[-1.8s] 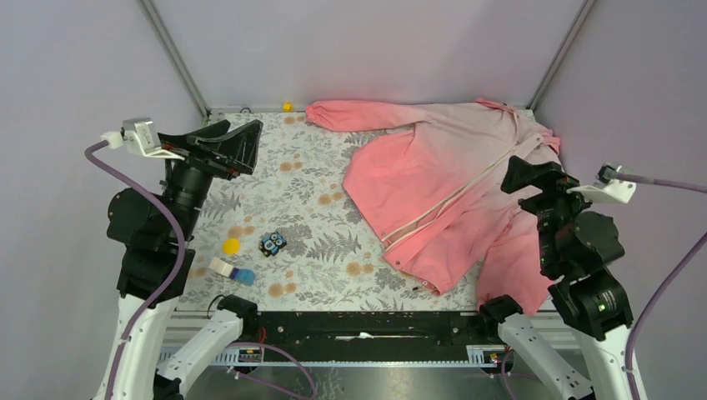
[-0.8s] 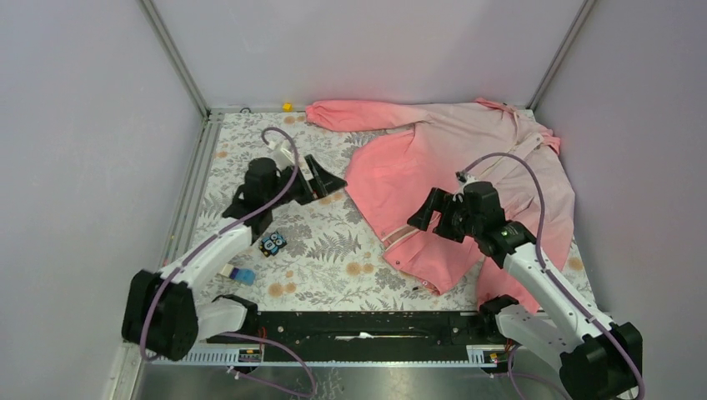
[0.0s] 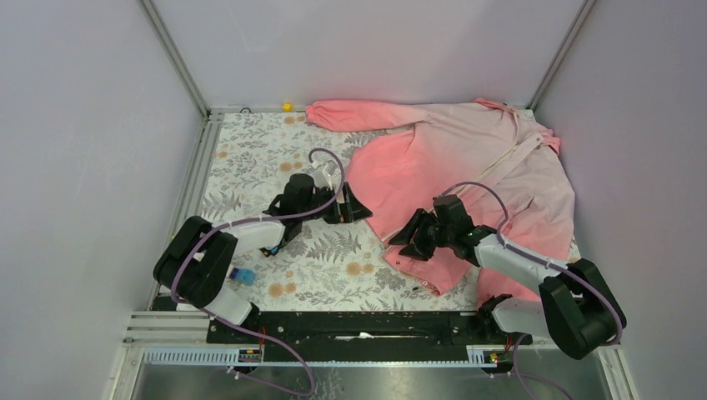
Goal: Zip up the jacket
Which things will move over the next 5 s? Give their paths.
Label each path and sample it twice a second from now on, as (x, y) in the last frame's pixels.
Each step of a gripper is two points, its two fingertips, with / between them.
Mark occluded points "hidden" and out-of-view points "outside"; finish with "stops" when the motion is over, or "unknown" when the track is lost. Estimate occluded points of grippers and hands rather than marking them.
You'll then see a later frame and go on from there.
robot's left gripper: (354, 214)/(371, 213) (350, 218)/(368, 218) (349, 218)/(367, 219) (349, 217)/(367, 218) (349, 218)/(366, 219) (349, 217)/(367, 218) (353, 216)/(370, 217) (392, 230)/(398, 225) (413, 232)/(415, 229) (413, 244)/(415, 256) (387, 236)/(400, 234)
robot's right gripper: (390, 242)/(399, 252) (391, 239)/(398, 246) (381, 245)/(391, 251) (393, 243)/(404, 251) (395, 248)/(404, 254) (401, 251)/(402, 251) (414, 233)/(414, 233) (414, 230)/(414, 230) (417, 229)/(417, 229) stops

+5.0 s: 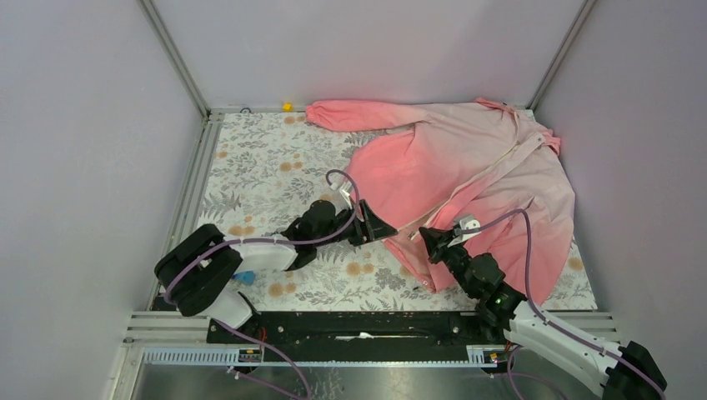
robot's left gripper: (385, 235)/(396, 231) (388, 194)/(406, 198) (373, 210)/(386, 219) (378, 216)/(393, 228) (378, 221)/(391, 232) (389, 229)/(390, 230) (391, 225)/(391, 225) (401, 202)/(401, 202) (394, 204)/(394, 204) (404, 199)/(404, 199) (406, 202)/(407, 202)

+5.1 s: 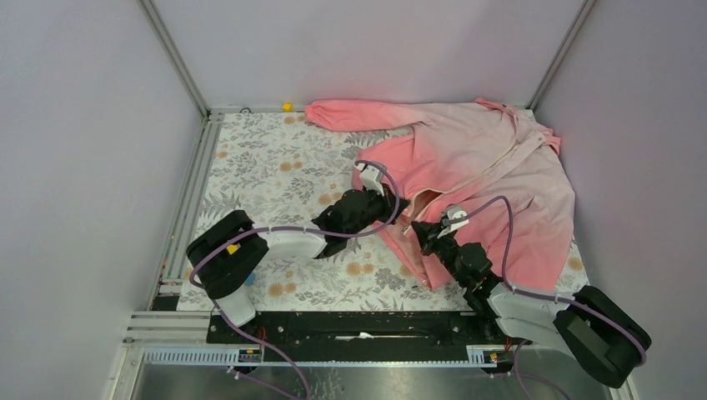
robot's right gripper: (414, 221)/(414, 221) (414, 212)/(414, 212) (417, 211)/(417, 211) (418, 216)/(418, 216) (421, 211)/(421, 211) stops

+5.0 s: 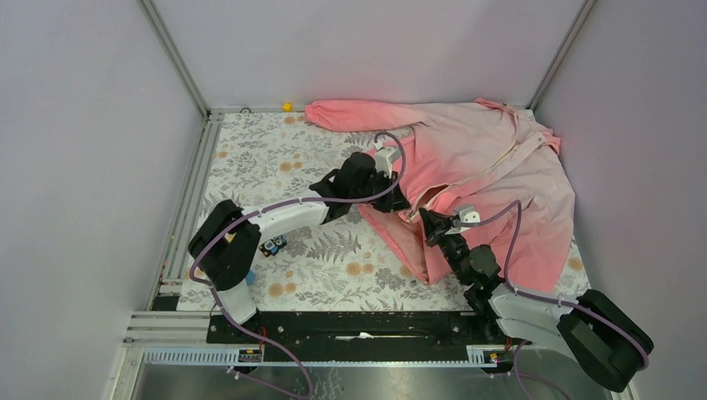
robot's right gripper: (422, 207)/(422, 207) (409, 215)/(409, 215) (413, 211)/(413, 211) (414, 211)/(414, 211) (416, 210)/(416, 210) (417, 209)/(417, 209) (417, 209)/(417, 209) (416, 209)/(416, 209) stops

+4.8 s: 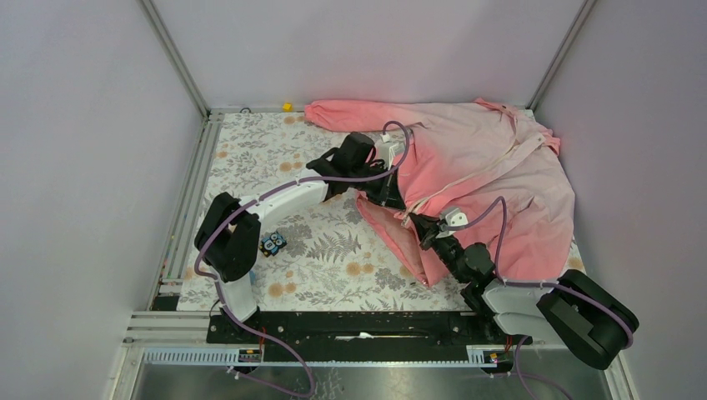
robot's left gripper: (406, 209)/(406, 209) (406, 207)/(407, 208) (400, 210)/(407, 213) (402, 210)/(402, 210) (400, 212)/(400, 212) (402, 217)/(402, 217) (401, 219)/(401, 219) (399, 221)/(399, 221) (397, 213)/(402, 215) (390, 219)/(397, 221) (394, 218)/(400, 220)

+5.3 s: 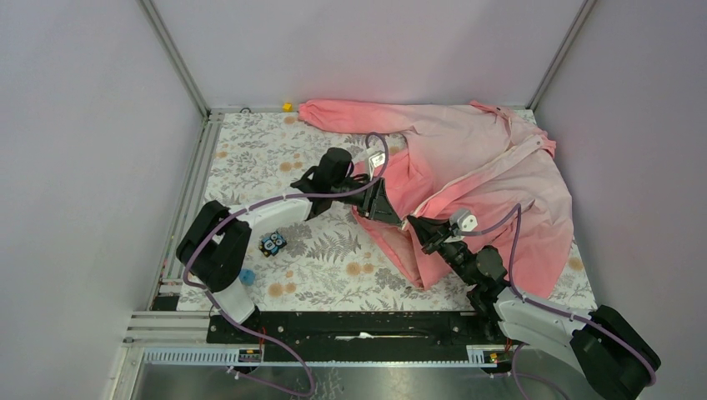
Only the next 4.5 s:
robot's left gripper: (397, 221)/(401, 222) (381, 219)/(395, 228) (379, 231)/(386, 250) (387, 214)/(393, 225) (394, 213)/(400, 224) (395, 215)/(401, 226) (400, 222)/(401, 222) (397, 228)/(397, 228) (395, 232)/(396, 232) (392, 234)/(392, 234)
robot's right gripper: (409, 214)/(409, 214) (409, 214)/(409, 214) (409, 214)/(409, 214) (411, 212)/(411, 212) (411, 213)/(411, 213) (411, 212)/(411, 212) (410, 214)/(410, 214) (412, 215)/(412, 215) (410, 220)/(413, 220) (407, 225)/(429, 217)

